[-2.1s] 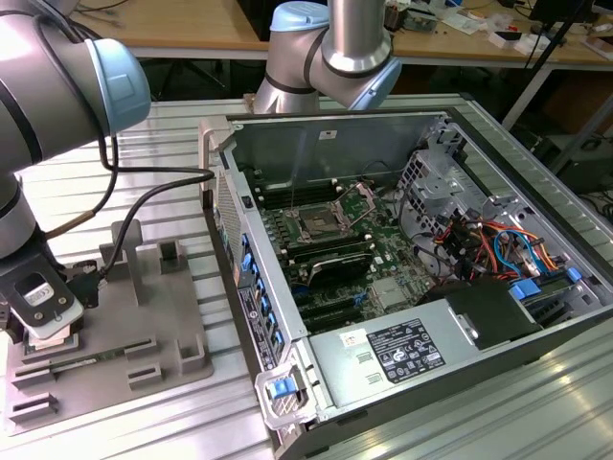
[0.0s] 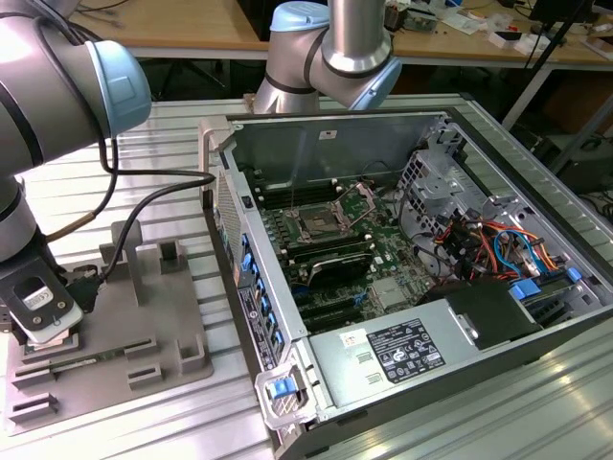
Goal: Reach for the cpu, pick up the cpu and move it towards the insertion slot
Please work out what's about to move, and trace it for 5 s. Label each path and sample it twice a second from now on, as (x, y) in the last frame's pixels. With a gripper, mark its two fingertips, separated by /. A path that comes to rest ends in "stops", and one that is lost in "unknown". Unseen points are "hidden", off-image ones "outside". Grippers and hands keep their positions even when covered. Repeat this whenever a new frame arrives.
silver square CPU: (48, 334) (47, 333) (46, 331) (45, 330) (45, 330) (45, 329) (44, 327) (43, 326) stops
gripper: (79, 330)/(36, 340) (78, 330)/(36, 340) (76, 327)/(34, 337) (76, 326)/(33, 336) (76, 326)/(33, 336) (75, 326)/(33, 335) (74, 324)/(32, 334) (74, 323)/(31, 333) stops

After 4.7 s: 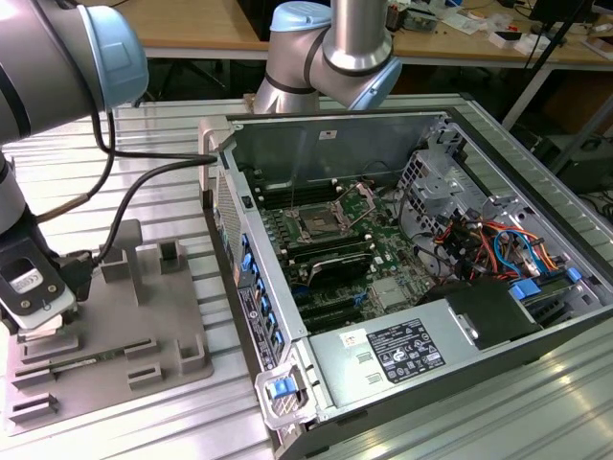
silver square CPU: (41, 323) (40, 321) (39, 320) (38, 319) (37, 318) (37, 318) (36, 317) (35, 315) stops
gripper: (72, 321)/(28, 330) (72, 320)/(28, 329) (71, 319)/(27, 328) (70, 318)/(26, 327) (70, 317)/(25, 326) (69, 316)/(25, 326) (69, 315)/(24, 325) (68, 314)/(23, 324) (67, 312)/(21, 322) stops

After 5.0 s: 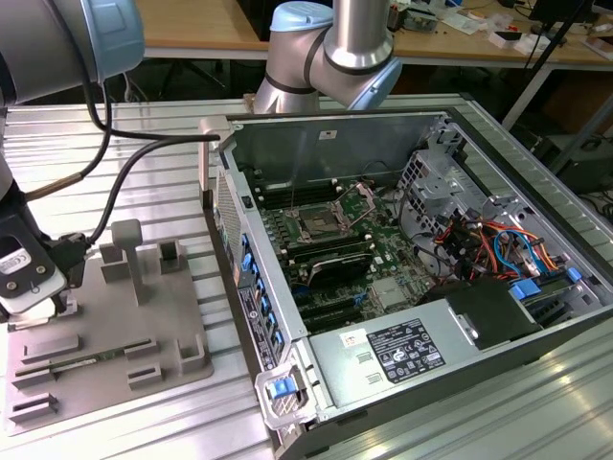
silver square CPU: (33, 311) (31, 310) (30, 308) (30, 307) (30, 307) (29, 306) (27, 303) (26, 302) (26, 301) stops
gripper: (65, 310)/(19, 319) (64, 308)/(18, 318) (63, 306)/(16, 316) (63, 305)/(15, 315) (63, 305)/(15, 315) (62, 305)/(15, 314) (61, 302)/(13, 312) (60, 301)/(12, 311) (59, 300)/(11, 309) stops

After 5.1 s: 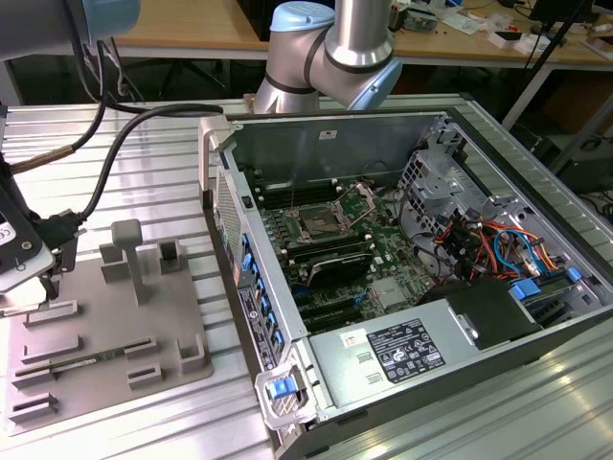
silver square CPU: (23, 296) (21, 294) (19, 293) (19, 292) (19, 292) (18, 290) (16, 287) (15, 285) (13, 283) stops
gripper: (57, 296)/(8, 306) (56, 295)/(7, 305) (55, 293)/(5, 303) (55, 293)/(5, 303) (55, 292)/(5, 302) (54, 291)/(4, 301) (53, 289)/(2, 299) (52, 287)/(1, 297) (51, 285)/outside stops

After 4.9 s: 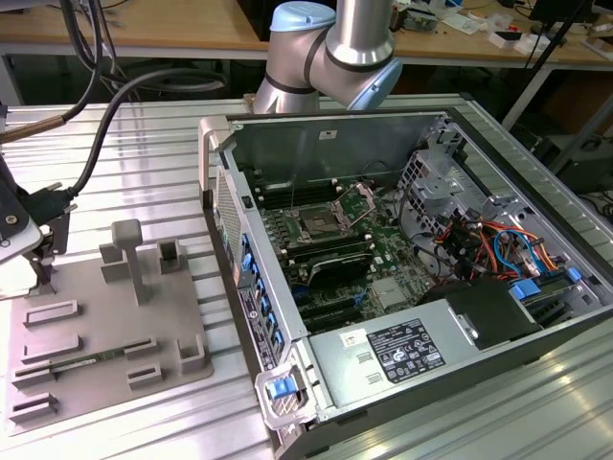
silver square CPU: (11, 280) (11, 279) (10, 277) (9, 275) (8, 273) (6, 272) (6, 270) (5, 269) (4, 267) stops
gripper: (49, 282)/outside (49, 282)/outside (48, 281)/outside (47, 279)/outside (46, 278)/outside (46, 277)/outside (45, 276)/outside (44, 274)/outside stops

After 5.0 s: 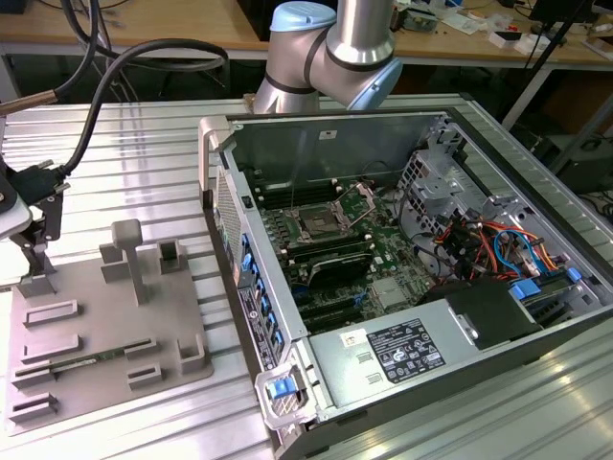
silver square CPU: (2, 264) (1, 263) (1, 261) (0, 259) (0, 258) (0, 255) (0, 252) (0, 250) (0, 247) (0, 244) (0, 241)
gripper: (42, 271)/outside (41, 269)/outside (40, 268)/outside (40, 267)/outside (40, 267)/outside (37, 263)/outside (37, 261)/outside (36, 259)/outside (34, 257)/outside (33, 256)/outside (32, 253)/outside

